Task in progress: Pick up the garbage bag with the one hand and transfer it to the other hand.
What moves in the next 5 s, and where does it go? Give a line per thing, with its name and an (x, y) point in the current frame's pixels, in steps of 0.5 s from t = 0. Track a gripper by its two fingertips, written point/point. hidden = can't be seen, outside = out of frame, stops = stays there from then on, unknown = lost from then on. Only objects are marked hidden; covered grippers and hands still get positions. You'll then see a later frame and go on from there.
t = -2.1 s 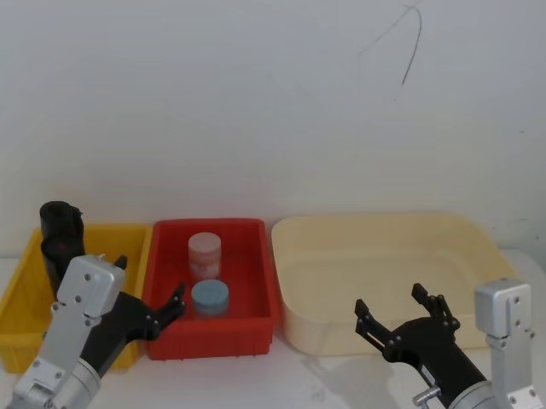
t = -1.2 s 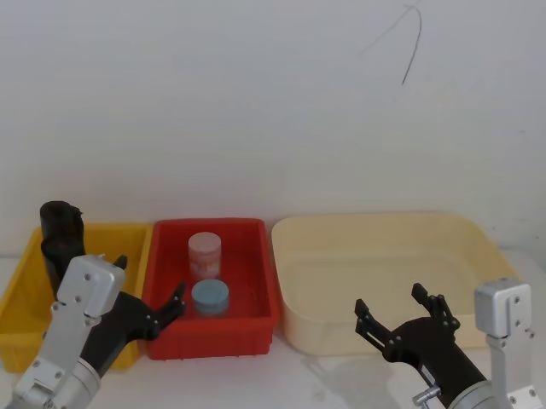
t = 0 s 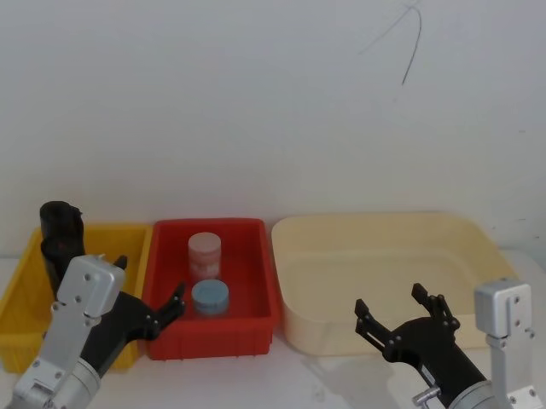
robot's left gripper: (136, 260)/(191, 288) (136, 260)/(191, 288) (140, 251)/(195, 279) (125, 248)/(184, 276) (104, 259)/(167, 284) (66, 271)/(134, 295) (28, 271)/(96, 292) (3, 265)/(70, 281) (3, 256)/(66, 270) (31, 247)/(90, 261) (31, 245)/(91, 258)
robot's right gripper: (361, 300)/(416, 284) (361, 300)/(416, 284) (360, 294)/(414, 275) (347, 287)/(400, 264) (332, 298)/(384, 271) (308, 299)/(360, 270) (282, 290)/(334, 260) (266, 285)/(318, 254) (247, 284)/(299, 251) (226, 288)/(276, 258) (206, 287)/(257, 261)

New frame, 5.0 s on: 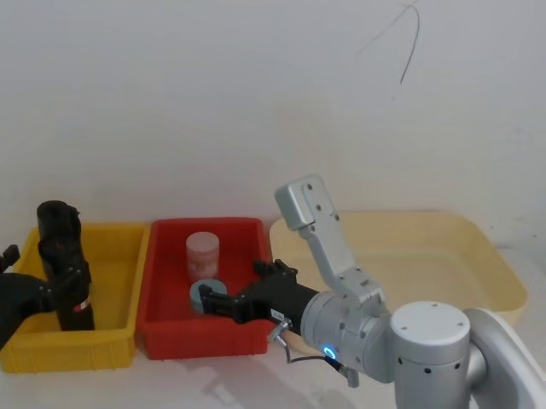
robot's left gripper: (31, 245)/(91, 258) (44, 242)/(101, 255) (46, 247)/(102, 259) (47, 249)/(102, 261) (47, 250)/(102, 262) (47, 250)/(102, 262) (47, 249)/(102, 262) (47, 249)/(102, 262) (47, 249)/(102, 262) (48, 250)/(101, 262) (59, 252)/(91, 259)
robot's right gripper: (206, 287)/(257, 261) (200, 287)/(250, 263) (196, 286)/(246, 265) (187, 282)/(237, 261) (181, 285)/(230, 265) (185, 285)/(233, 266) (192, 294)/(238, 273) (190, 302)/(236, 283) (184, 305)/(231, 286) (185, 298)/(228, 282) (190, 294)/(222, 282)

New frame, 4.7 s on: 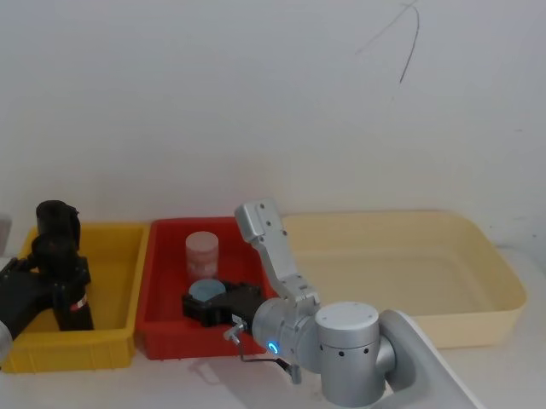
black garbage bag roll: (65, 285) (61, 284) (67, 275) (118, 220) (169, 164) (218, 119) (253, 120) (257, 120) stops
toothpick jar with blue lid: (207, 305) (207, 305) (209, 299) (250, 245) (290, 190) (333, 154) (374, 198) (363, 262) (358, 278) (361, 276) (363, 279)
robot's left gripper: (53, 250)/(97, 260) (60, 252)/(90, 259) (68, 241)/(96, 248) (112, 179)/(139, 191) (173, 109)/(198, 125) (225, 85)/(246, 102) (259, 88)/(276, 103) (263, 87)/(280, 103) stops
robot's right gripper: (188, 295)/(224, 282) (190, 294)/(222, 282) (192, 288)/(223, 276) (201, 230)/(234, 219) (246, 152)/(282, 144) (322, 131)/(359, 123) (360, 182)/(396, 172) (342, 215)/(380, 203) (329, 227)/(380, 210) (303, 200)/(354, 181) (261, 168)/(313, 149)

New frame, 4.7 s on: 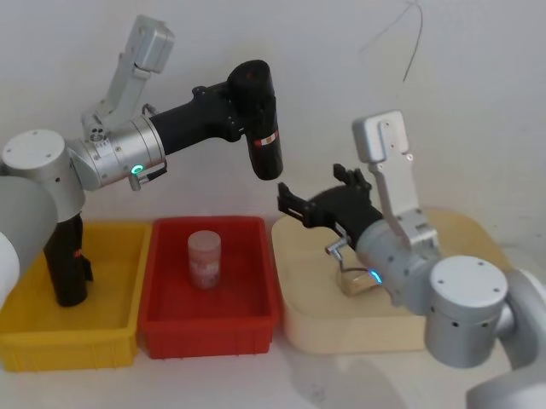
black garbage bag roll: (258, 120) (258, 120) (258, 120) (258, 120) (253, 121) (253, 121) (253, 121) (266, 121) (325, 144) (373, 218) (387, 220)
robot's left gripper: (263, 86)/(280, 102) (264, 86)/(281, 102) (263, 86)/(280, 102) (263, 86)/(280, 102) (263, 86)/(280, 102) (263, 86)/(280, 102) (260, 83)/(285, 106) (255, 79)/(288, 111) stops
robot's right gripper: (285, 186)/(337, 166) (251, 161)/(303, 142) (236, 148)/(288, 131) (228, 141)/(274, 126) (235, 135)/(261, 127) (234, 135)/(259, 127) (232, 135)/(258, 126) (247, 130)/(273, 122) (311, 143)/(337, 138) (361, 182)/(397, 176) (373, 197)/(425, 189)

